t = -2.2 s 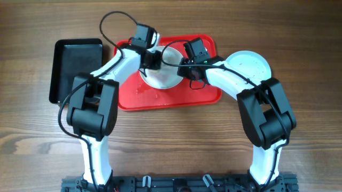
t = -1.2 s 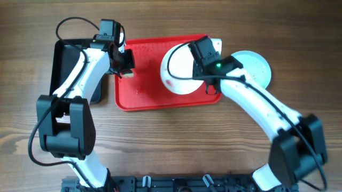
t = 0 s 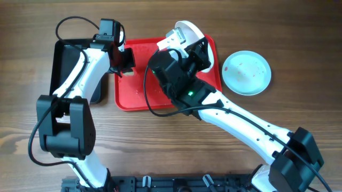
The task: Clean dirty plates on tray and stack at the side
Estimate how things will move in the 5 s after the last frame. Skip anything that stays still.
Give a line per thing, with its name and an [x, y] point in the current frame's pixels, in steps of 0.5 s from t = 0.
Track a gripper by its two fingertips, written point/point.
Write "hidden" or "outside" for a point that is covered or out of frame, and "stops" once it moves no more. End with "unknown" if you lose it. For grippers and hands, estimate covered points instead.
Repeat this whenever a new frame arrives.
white plate: [194, 47] [194, 46] [187, 61] [208, 53] [248, 63] [252, 72] [247, 73] stops
green and yellow sponge: [127, 66] [127, 66] [128, 66] [128, 66] [128, 67] [126, 68] [90, 62] [75, 68] [77, 78] stops
robot's left gripper: [129, 65]/[129, 65] [129, 65]/[129, 65] [129, 64]/[129, 64] [129, 65]/[129, 65] [129, 65]/[129, 65] [129, 66]/[129, 66] [89, 56]/[89, 56] [68, 62]/[68, 62] [69, 82]/[90, 73] [57, 66]/[80, 57] [49, 58]/[80, 49]
robot's right gripper: [205, 39]/[206, 39] [206, 39]/[206, 39] [208, 58]/[208, 58] [224, 55]/[224, 55] [277, 74]/[277, 75] [270, 83]/[275, 87] [260, 63]/[274, 71] [236, 64]/[252, 69] [236, 66]/[251, 71] [236, 65]/[251, 70] [248, 53]/[266, 58]

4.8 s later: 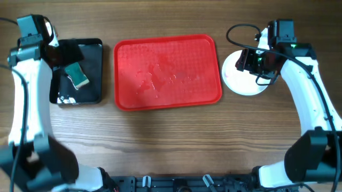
robot's left gripper: [53, 61]/[79, 51] [46, 58]/[77, 48] [46, 58]/[77, 48] [46, 58]/[77, 48] [46, 58]/[77, 48] [46, 58]/[77, 48] [46, 58]/[77, 48] [59, 52]/[93, 47] [77, 75]/[110, 75] [85, 96]/[115, 97] [88, 102]/[117, 102]
robot's right gripper: [238, 64]/[254, 69] [258, 53]/[290, 59] [262, 69]/[294, 78] [261, 70]/[292, 74] [251, 94]/[276, 96] [247, 96]/[272, 98] stops

